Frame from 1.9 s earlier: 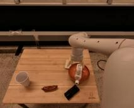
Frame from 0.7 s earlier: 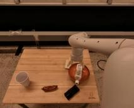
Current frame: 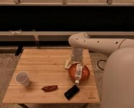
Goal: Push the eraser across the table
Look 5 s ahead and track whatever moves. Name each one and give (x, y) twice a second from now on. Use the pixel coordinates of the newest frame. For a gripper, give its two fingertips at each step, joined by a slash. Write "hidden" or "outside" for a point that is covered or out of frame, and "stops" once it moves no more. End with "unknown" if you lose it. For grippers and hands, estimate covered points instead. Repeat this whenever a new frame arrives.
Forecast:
black eraser: (72, 92) (72, 92) (72, 92) (72, 92) (72, 92) (72, 92) (72, 92) (72, 92) (71, 91) (69, 88) (68, 86)
robot's right gripper: (68, 66)/(83, 67) (70, 68)/(84, 69) (71, 79)/(87, 81) (69, 85)/(84, 86) (69, 91)/(80, 91) (74, 95)/(75, 95) (73, 96)/(74, 96) (75, 97)/(76, 97) (74, 96)/(75, 96) (72, 90)/(73, 90) (68, 86)/(69, 86)

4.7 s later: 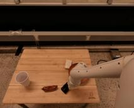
black eraser: (68, 86) (68, 86) (68, 86) (68, 86) (68, 86) (68, 86) (67, 85) (65, 83) (63, 82) (61, 80) (60, 78)
orange bowl: (79, 73) (79, 73) (79, 73) (79, 73) (79, 73) (79, 73) (79, 72) (79, 71) (79, 71) (80, 70) (80, 70)
white-labelled plastic bottle: (79, 74) (79, 74) (79, 74) hidden hidden (79, 74) (79, 73) hidden hidden (78, 70) (78, 69)
robot's right gripper: (70, 88)/(71, 88) (67, 85)/(68, 85) (68, 83)/(69, 83) (69, 89)/(69, 89) (69, 91)/(70, 91) (71, 90)/(72, 90) (71, 89)/(72, 89) (69, 86)/(70, 86) (66, 84)/(67, 83) (64, 81)/(65, 81) (63, 78)/(64, 77)

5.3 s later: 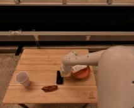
black eraser: (60, 78) (60, 78) (60, 78) (60, 78) (60, 78) (60, 78) (59, 75) (58, 72) (57, 69) (56, 66) (55, 64)
robot's right gripper: (62, 76)/(63, 76) (60, 75)/(61, 74) (60, 81)/(61, 81) (60, 86)/(61, 86) (59, 87)/(60, 87) (60, 86)/(61, 86) (60, 83)/(61, 83) (60, 79)/(60, 79) (58, 75)/(59, 75) (55, 72)/(56, 72) (54, 70)/(55, 70)

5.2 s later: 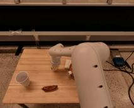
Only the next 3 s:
black eraser: (54, 64) (55, 62) (56, 61) (56, 60) (57, 59) (57, 58) (57, 57)
robot's right gripper: (54, 70)/(55, 70) (54, 69)/(55, 69) (55, 68)/(55, 68) (56, 65)/(57, 65) (56, 64)/(57, 64) (57, 62)/(58, 62) (59, 61)/(59, 61)

